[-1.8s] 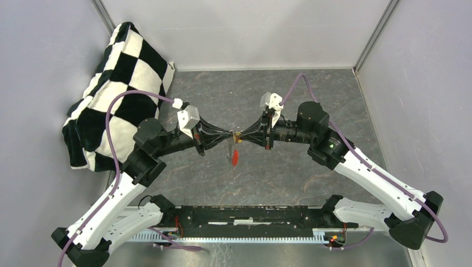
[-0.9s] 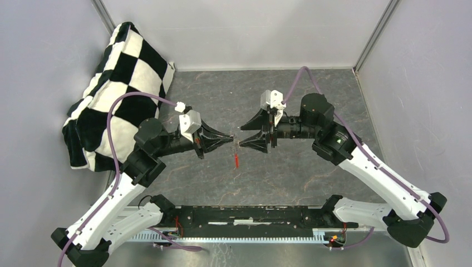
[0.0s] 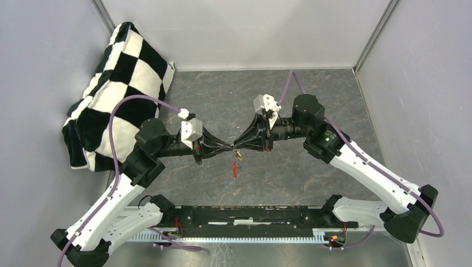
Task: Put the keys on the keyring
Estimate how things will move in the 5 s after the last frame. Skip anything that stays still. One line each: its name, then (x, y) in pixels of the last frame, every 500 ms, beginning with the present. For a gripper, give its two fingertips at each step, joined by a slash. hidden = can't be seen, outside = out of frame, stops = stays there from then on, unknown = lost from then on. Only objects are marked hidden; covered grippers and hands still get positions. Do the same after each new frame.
metal keyring holder with red handle: (235, 163) (236, 161) (236, 165) (235, 171) (234, 171) (232, 168) (229, 166) (235, 151) (235, 150) (229, 155) (227, 158)
yellow-headed key: (239, 156) (239, 154) (238, 157) (237, 162) (235, 162) (234, 160) (232, 159) (237, 141) (239, 136) (238, 142) (237, 146)
blue-headed key: (239, 167) (240, 167) hidden hidden (230, 177) (232, 173) (232, 171) hidden (230, 164) (220, 167) (220, 167)
robot's left gripper: (233, 147)/(233, 147) (232, 145)/(233, 154) (227, 146)/(228, 156) (228, 149)/(228, 158) (228, 152)/(227, 162) (229, 150)/(229, 157) (228, 154)/(228, 154) (232, 134)/(232, 134) (234, 131)/(234, 131) (234, 133)/(234, 133) (235, 136)/(235, 136)
robot's right gripper: (234, 145)/(234, 142) (235, 145)/(235, 145) (233, 151)/(233, 151) (232, 154)/(232, 154) (231, 154)/(231, 154) (229, 153)/(229, 153) (226, 153)/(227, 150) (241, 143)/(247, 126) (238, 133)/(240, 128) (239, 132)/(239, 132) (235, 144)/(235, 142)

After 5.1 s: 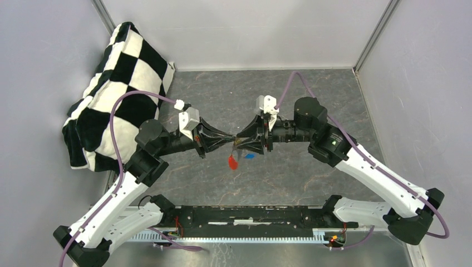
metal keyring holder with red handle: (235, 155) (223, 158) (233, 158) (226, 166) (232, 169) (234, 165) (229, 158) (224, 155) (223, 155) (228, 155) (235, 155)
yellow-headed key: (238, 142) (238, 148) (240, 150) (236, 161) (237, 160) (238, 156) (238, 149) (237, 146) stops
blue-headed key: (249, 156) (217, 172) hidden hidden (239, 174) (247, 171) hidden hidden (212, 164) (221, 164) (235, 164)
robot's left gripper: (235, 137)/(235, 137) (235, 139)/(235, 139) (233, 141)/(233, 145) (230, 148)/(230, 155) (230, 152)/(230, 158) (230, 155)/(230, 155) (235, 139)/(235, 139) (237, 137)/(237, 137) (236, 137)/(236, 137) (235, 139)/(235, 139) (235, 142)/(235, 142)
robot's right gripper: (236, 145)/(237, 135) (236, 140)/(236, 137) (235, 140)/(235, 140) (234, 152)/(234, 152) (232, 154)/(232, 154) (230, 154)/(230, 152) (245, 149)/(249, 132) (239, 140)/(239, 136) (238, 141)/(238, 141) stops

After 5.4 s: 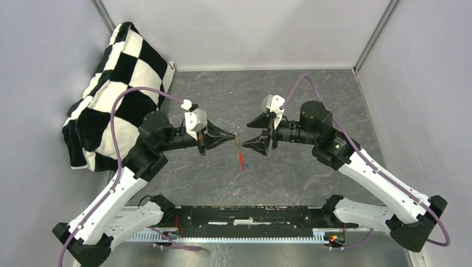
metal keyring holder with red handle: (240, 154) (236, 141) (233, 133) (236, 133) (244, 140) (252, 145) (273, 112) hidden (267, 129) (264, 130) (261, 131)
yellow-headed key: (238, 142) hidden hidden hidden hidden hidden hidden hidden hidden (244, 128) (244, 128)
blue-headed key: (246, 164) hidden (226, 145) (226, 145) (230, 154) (233, 160) (263, 131) hidden (288, 124) hidden (288, 124)
robot's left gripper: (235, 136)/(235, 136) (229, 121)/(229, 121) (228, 118)/(228, 118) (222, 112)/(234, 126) (202, 95)/(221, 106) (179, 118)/(196, 128) (176, 129)/(194, 139) (174, 133)/(192, 144) (168, 126)/(187, 136) (163, 126)/(182, 138) (168, 121)/(187, 131)
robot's right gripper: (242, 143)/(247, 125) (242, 146)/(250, 125) (230, 141)/(243, 122) (241, 127)/(241, 127) (252, 138)/(252, 138) (255, 139)/(256, 139) (274, 111)/(274, 111) (280, 112)/(280, 112) (259, 135)/(263, 130) (250, 156)/(263, 141) (292, 122)/(313, 119)

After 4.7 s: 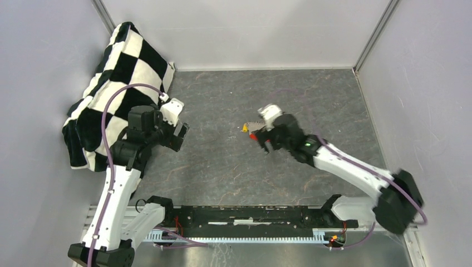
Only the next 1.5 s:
robot's left gripper: (164, 125)/(183, 136) (167, 124)/(185, 131) (172, 131)/(189, 134) (172, 130)/(189, 133)
robot's right gripper: (261, 142)/(278, 130) (314, 132)/(336, 134) (325, 144)/(347, 147) (321, 131)/(343, 133)

